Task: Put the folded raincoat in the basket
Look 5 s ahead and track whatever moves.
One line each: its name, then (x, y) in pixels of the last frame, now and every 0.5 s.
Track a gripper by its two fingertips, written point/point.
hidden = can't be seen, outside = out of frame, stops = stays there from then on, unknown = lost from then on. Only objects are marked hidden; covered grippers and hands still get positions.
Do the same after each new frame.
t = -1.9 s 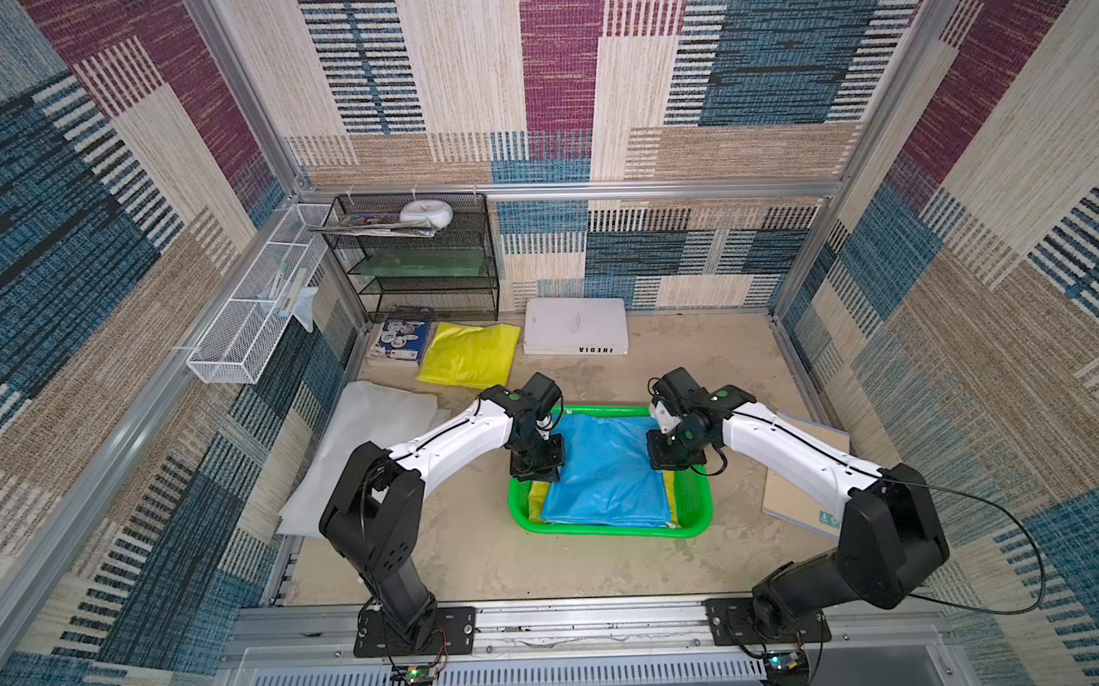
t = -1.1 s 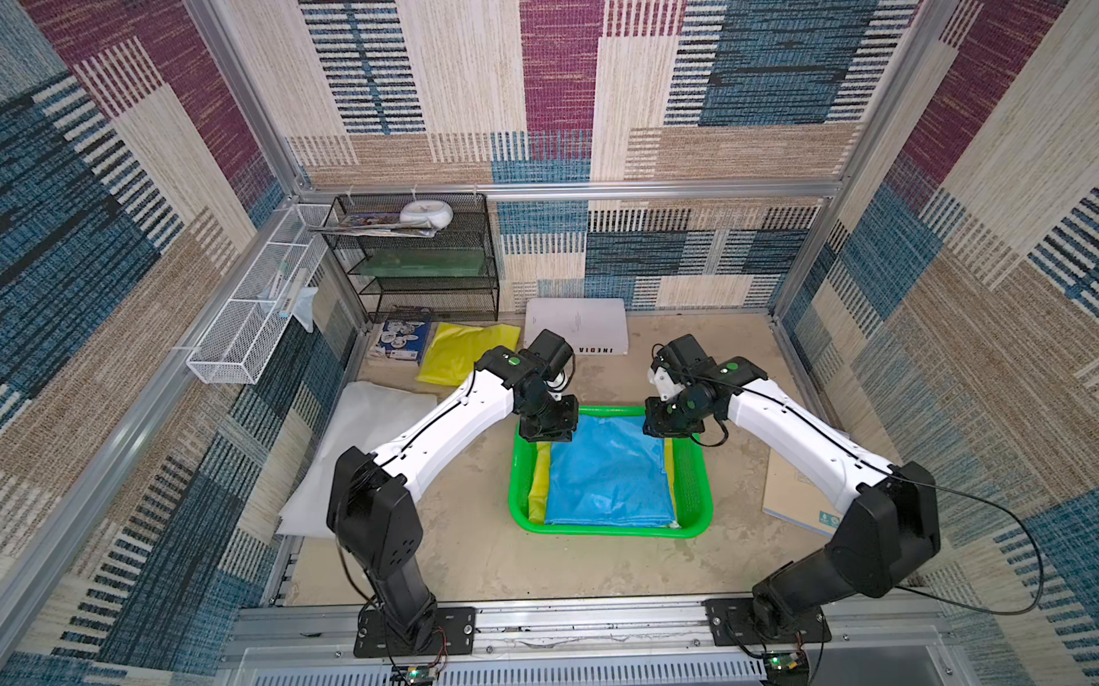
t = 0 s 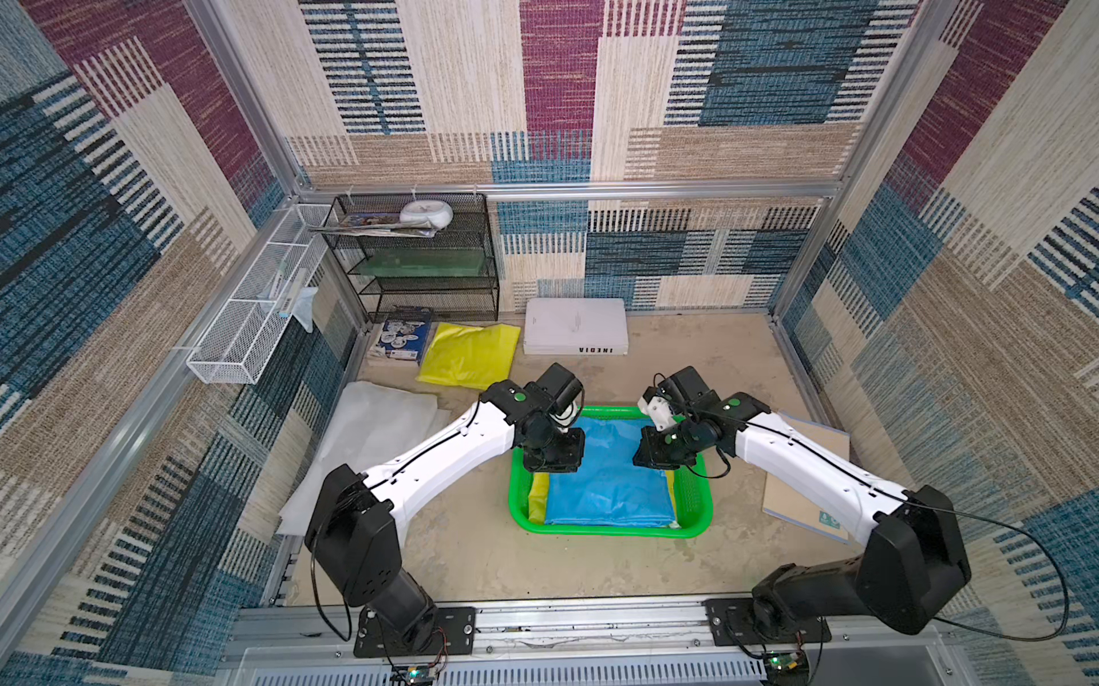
green plastic basket: (610, 470) (610, 470) (611, 470) (612, 471) (613, 472) (637, 434) (647, 391) stops
blue folded raincoat: (610, 472) (610, 472) (610, 472) (611, 472) (611, 472) (638, 435) (649, 391) stops
white folded raincoat: (361, 460) (361, 460) (361, 460) (361, 460) (361, 460) (361, 460) (361, 460) (364, 461) (364, 461) (398, 474) (444, 489)
robot's left gripper: (574, 468)/(575, 468) (560, 508)/(561, 508) (562, 503)/(563, 503) (511, 488)/(532, 485) (518, 507)/(524, 506) (545, 471)/(550, 469) (554, 418)/(572, 411) (419, 436)/(435, 424) (415, 418)/(428, 407) (445, 438)/(457, 430) (489, 467)/(508, 460)
robot's right gripper: (634, 462)/(638, 462) (652, 497)/(657, 497) (628, 507)/(633, 507) (631, 480)/(651, 478) (627, 477)/(649, 474) (635, 449)/(657, 448) (642, 436)/(664, 435) (638, 435)/(661, 436) (639, 451)/(662, 451) (637, 448)/(659, 447) (620, 433)/(641, 432)

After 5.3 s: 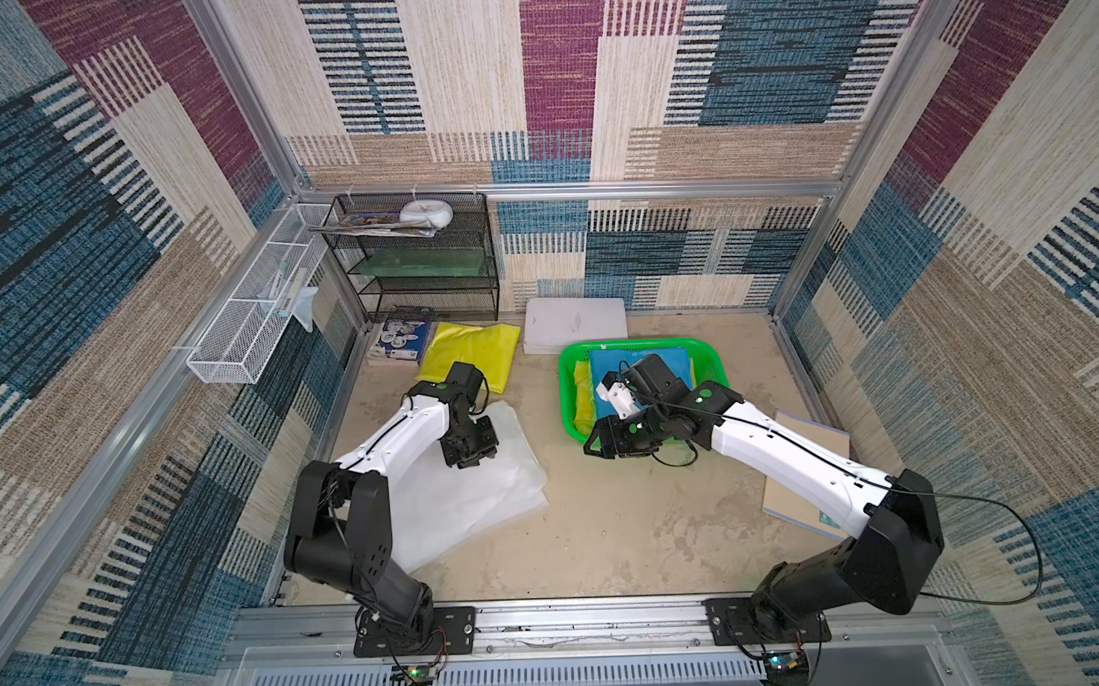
white folded raincoat: (446, 485) (464, 484) (472, 490) (478, 496) (474, 496) (462, 495) (475, 495) (520, 515) (564, 519) (583, 516) (581, 516)
robot's left gripper: (480, 463)/(494, 456) (514, 451)/(527, 447) (495, 453)/(514, 447) (449, 466)/(467, 457) (452, 469)/(469, 460) (452, 469)/(469, 461) (449, 465)/(467, 456) (437, 499)/(456, 486) (466, 508)/(483, 495) (497, 533)/(513, 523) (512, 531)/(512, 530)
robot's right gripper: (586, 450)/(607, 449) (591, 459)/(613, 459) (592, 475)/(617, 477) (547, 496)/(573, 503) (532, 506)/(555, 514) (523, 504)/(529, 506) (519, 488)/(521, 488) (590, 505)/(592, 504) (636, 512)/(638, 511) (649, 505)/(651, 505) (647, 507)/(648, 507)

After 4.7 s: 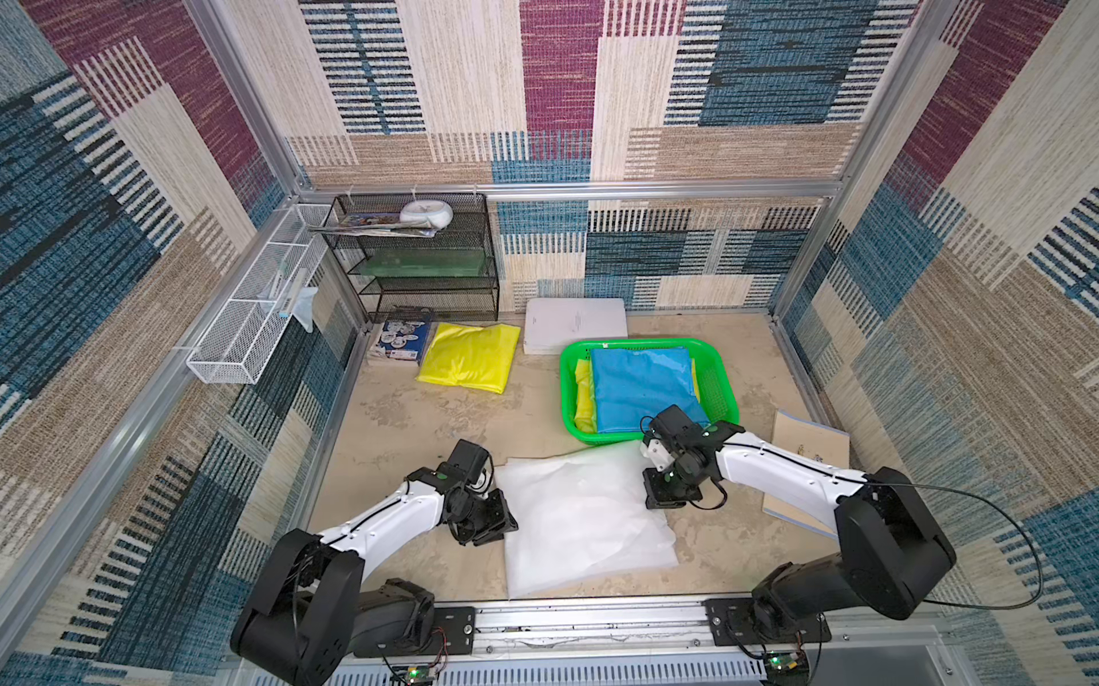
green plastic basket: (647, 391) (647, 391) (647, 391) (647, 391) (639, 395) (606, 410) (587, 422) stops
blue folded raincoat: (649, 391) (649, 391) (649, 391) (649, 391) hidden (601, 412) (588, 422) hidden hidden hidden hidden
white folded raincoat: (586, 518) (575, 513) (529, 482) (605, 368) (641, 391) (605, 415) (592, 413) (587, 424) stops
robot's left gripper: (504, 536)/(517, 529) (500, 524)/(502, 523) (452, 480)/(455, 479) (535, 371)/(537, 370) (594, 388)/(596, 387) (539, 425)/(541, 424) (510, 425)/(512, 424) (514, 439)/(515, 438) (505, 440)/(517, 435) (537, 393)/(538, 393) (538, 426)/(539, 426)
robot's right gripper: (648, 506)/(650, 505) (641, 506)/(643, 506) (586, 464)/(588, 464) (673, 363)/(675, 363) (706, 384)/(708, 384) (669, 407)/(671, 407) (642, 391)/(644, 391) (644, 409)/(645, 409) (631, 405)/(652, 407) (618, 366)/(628, 368) (610, 382)/(614, 385)

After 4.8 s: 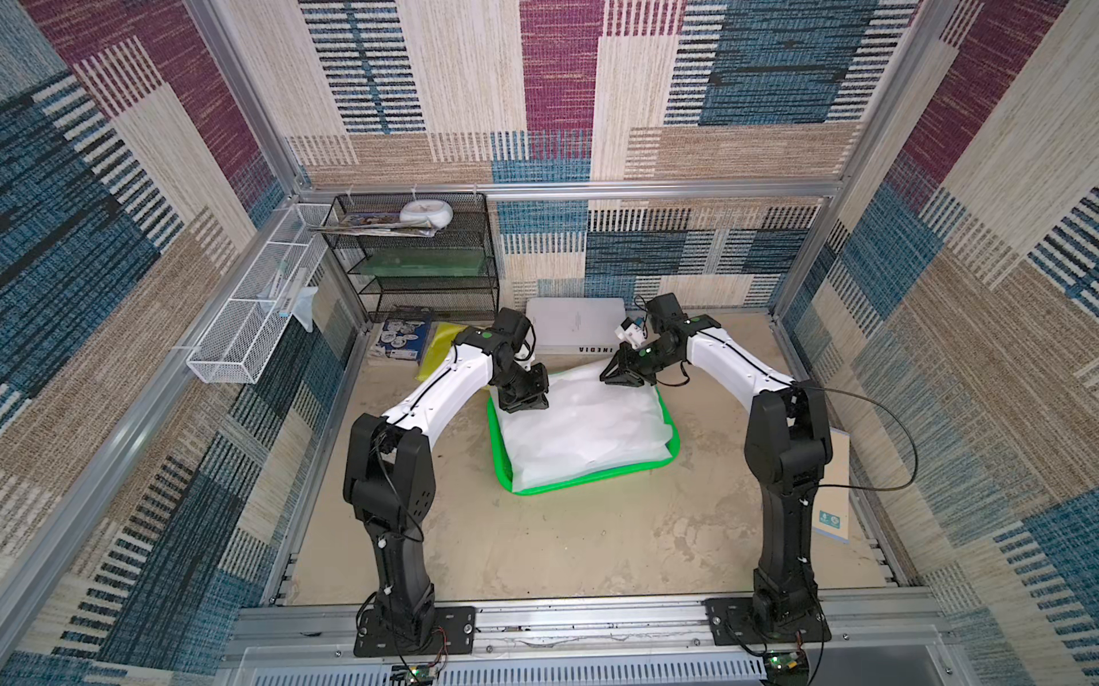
robot's left gripper: (547, 406)/(548, 406) (530, 426)/(531, 426) (550, 442)/(551, 442) (530, 463)/(531, 462) (535, 481)/(536, 481) (525, 477)/(526, 476) (550, 444)/(551, 444) (548, 422)/(549, 421) (548, 424)/(549, 424) (548, 402)/(549, 402) (516, 403)/(517, 403)
robot's right gripper: (601, 378)/(606, 381) (620, 379)/(625, 382) (606, 413)/(611, 415) (641, 426)/(648, 427) (637, 455)/(640, 455) (661, 439)/(663, 438) (643, 436)/(645, 436) (611, 380)/(613, 380) (615, 389)/(616, 389) (606, 375)/(608, 376) (612, 376)/(614, 376)

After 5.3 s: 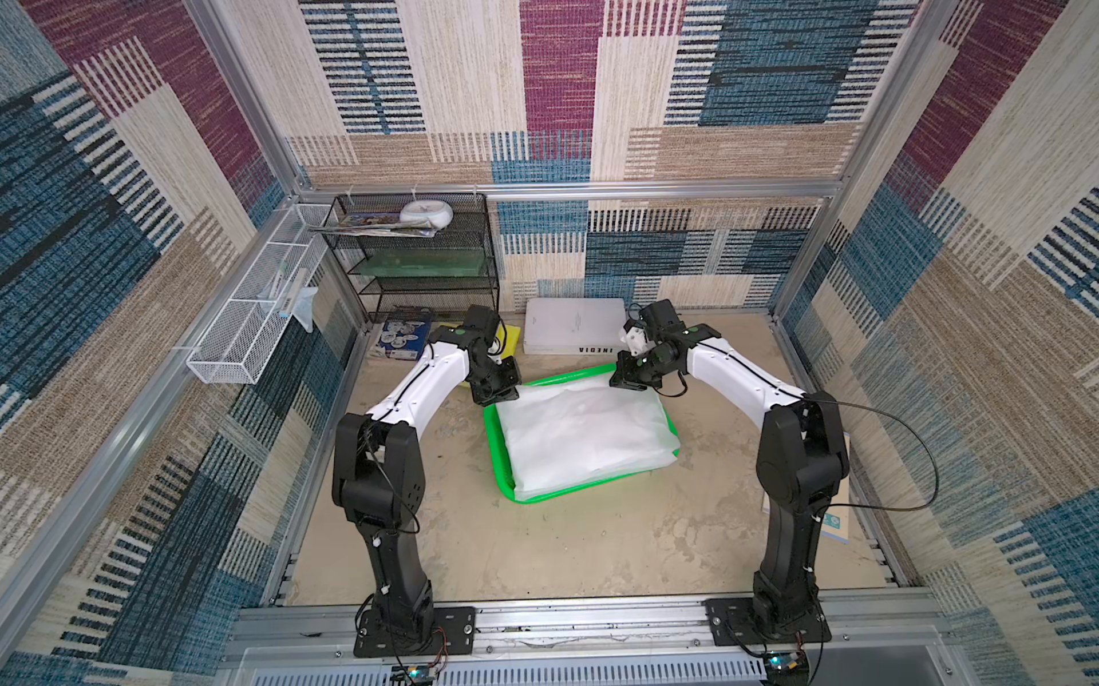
green plastic basket: (579, 432) (579, 432) (579, 432) (579, 432) (579, 432) (603, 427) (628, 422) (653, 417) stops
white folded raincoat: (586, 436) (586, 436) (586, 436) (586, 434) (586, 434) (609, 429) (633, 424) (656, 418) stops
robot's left gripper: (517, 396)/(518, 396) (516, 399)/(517, 399) (515, 396)/(517, 396) (535, 478)/(536, 477) (545, 488)/(546, 487) (483, 467)/(511, 459) (501, 464)/(508, 462) (563, 426)/(571, 425) (483, 422)/(505, 403) (482, 399)/(496, 381) (489, 388)/(489, 388)
robot's right gripper: (610, 384)/(612, 384) (609, 394)/(611, 395) (613, 387)/(616, 388) (627, 426)/(629, 426) (631, 448)/(635, 448) (636, 427)/(653, 428) (638, 425)/(657, 425) (652, 419)/(672, 421) stops

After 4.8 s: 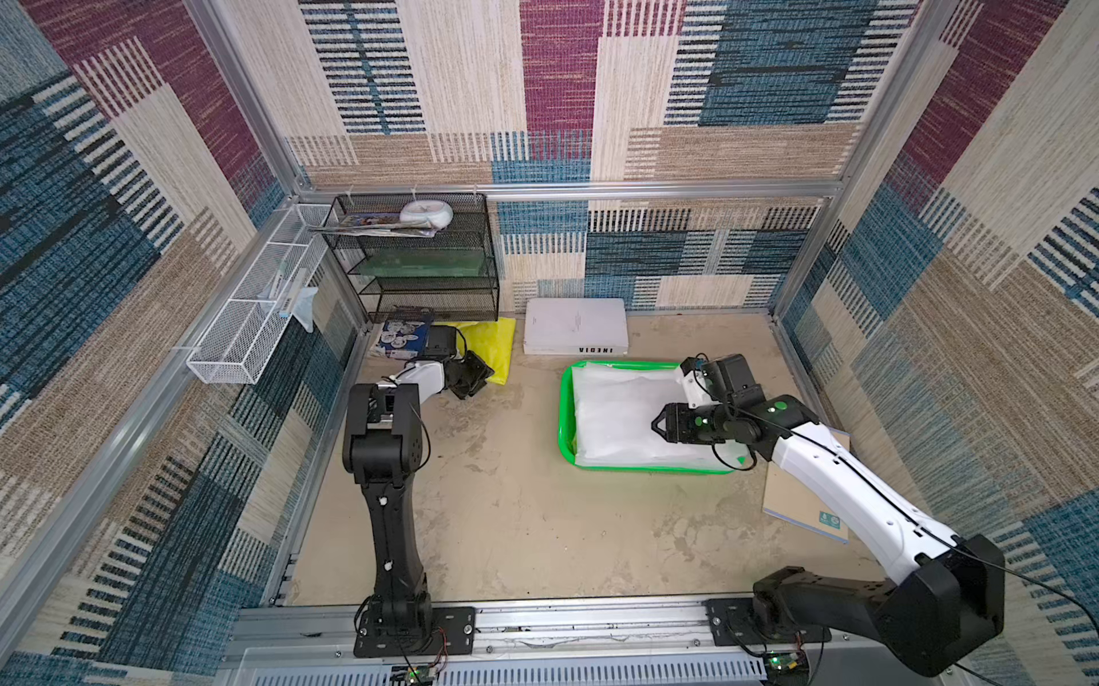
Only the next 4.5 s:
yellow folded raincoat: (469, 352) (464, 405) (451, 449) (446, 466) (445, 468) (445, 467) (493, 432) (487, 452) stops
robot's left gripper: (486, 383)/(494, 373) (479, 434)/(480, 433) (460, 468)/(491, 448) (487, 479)/(517, 484) (480, 488)/(499, 496) (481, 499)/(482, 499) (519, 453)/(521, 453) (452, 466)/(454, 465) (466, 523)/(496, 500) (519, 466)/(520, 465)

